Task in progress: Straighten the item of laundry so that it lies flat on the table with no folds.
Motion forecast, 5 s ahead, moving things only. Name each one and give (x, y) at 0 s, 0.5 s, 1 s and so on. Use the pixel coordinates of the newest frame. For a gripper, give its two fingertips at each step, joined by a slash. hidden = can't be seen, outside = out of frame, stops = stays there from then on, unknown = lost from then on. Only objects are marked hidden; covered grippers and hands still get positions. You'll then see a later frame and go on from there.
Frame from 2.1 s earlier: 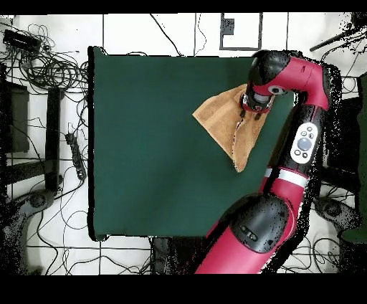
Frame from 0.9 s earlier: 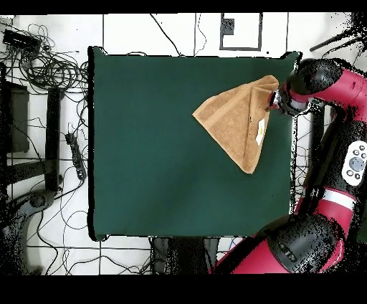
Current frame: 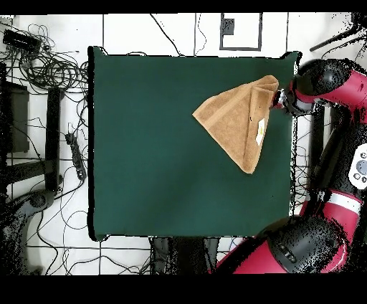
gripper: (272, 108)/(283, 112) (269, 108)/(280, 111) (263, 106)/(274, 109) (258, 106)/(269, 108) (256, 109)/(266, 112) (258, 113)/(268, 116) (265, 112)/(275, 115) (267, 111)/(278, 114) (268, 107)/(278, 110) stops

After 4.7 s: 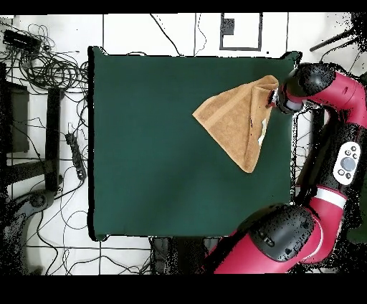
tan towel: (240, 119) (240, 119) (240, 119) (240, 119) (240, 119) (240, 119) (240, 119) (241, 119) (248, 120) (253, 120) (254, 120)
gripper: (268, 106)/(279, 109) (268, 106)/(279, 109) (267, 106)/(278, 109) (266, 105)/(276, 108) (268, 106)/(268, 106) (268, 106)/(268, 106) (269, 106)/(269, 106) (275, 108)/(275, 108) (293, 117)/(293, 117) (306, 124)/(306, 124) (303, 123)/(303, 123)

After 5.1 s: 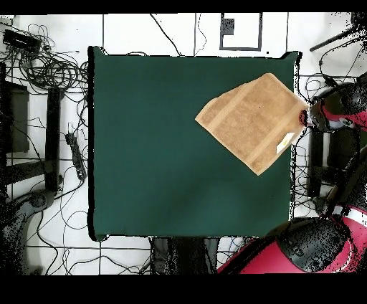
gripper: (303, 123)/(303, 123) (299, 121)/(299, 121) (294, 119)/(294, 119) (294, 120)/(294, 120) (297, 120)/(297, 120) (305, 122)/(305, 122) (306, 120)/(310, 120) (304, 121)/(316, 121) (304, 121)/(316, 120) (303, 120)/(315, 120) (302, 125)/(314, 126)

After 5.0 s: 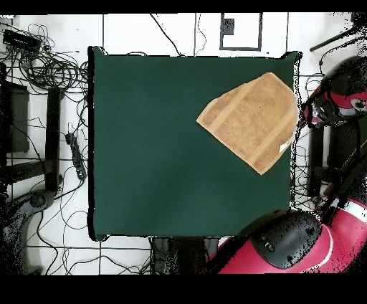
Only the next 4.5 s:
gripper: (302, 125)/(314, 126) (290, 131)/(302, 132) (279, 124)/(290, 124) (267, 114)/(278, 114) (256, 95)/(267, 97) (241, 96)/(252, 99) (234, 103)/(244, 106) (230, 108)/(240, 111) (230, 108)/(240, 109) (231, 106)/(242, 107)

